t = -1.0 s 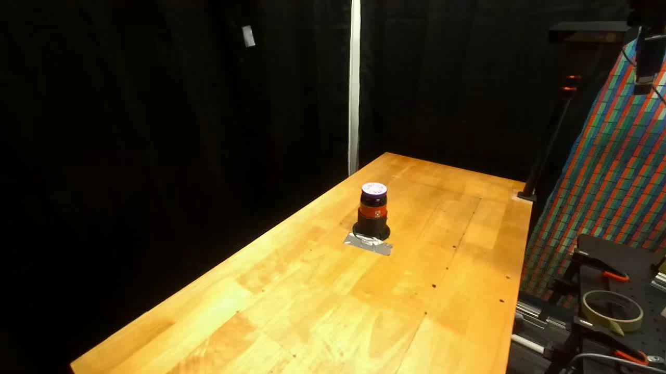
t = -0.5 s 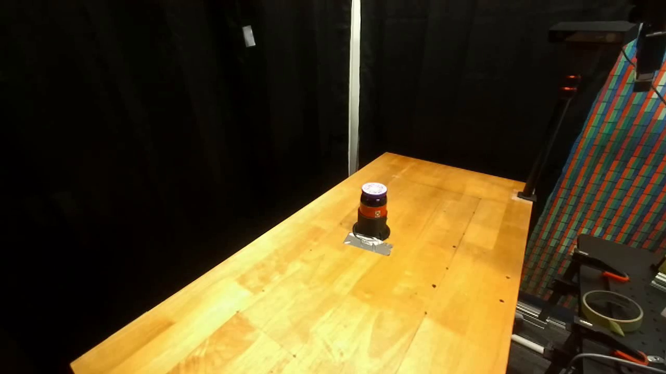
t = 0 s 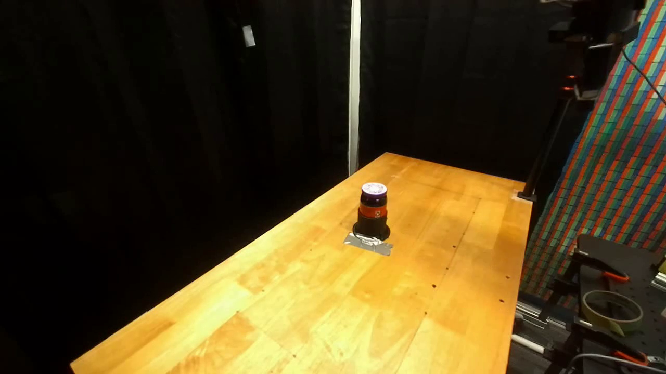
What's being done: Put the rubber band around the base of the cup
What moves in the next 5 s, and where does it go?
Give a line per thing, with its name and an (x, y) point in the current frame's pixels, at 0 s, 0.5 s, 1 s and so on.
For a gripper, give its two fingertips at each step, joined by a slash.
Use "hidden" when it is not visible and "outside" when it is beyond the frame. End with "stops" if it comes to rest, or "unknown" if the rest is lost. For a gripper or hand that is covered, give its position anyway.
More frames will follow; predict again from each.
rubber band: (587, 101) (483, 134) (415, 158) (382, 171) (370, 179) (367, 188) (373, 193) (380, 198) stops
gripper: (583, 93)/(586, 108) (483, 133)/(472, 149) (415, 157)/(398, 172) (391, 165)/(374, 180) (377, 175)/(360, 189) (376, 185)/(359, 199) (384, 190)/(367, 203) (396, 195)/(378, 206) (408, 204)/(393, 214) (405, 208)/(400, 211) (399, 200)/(398, 200)

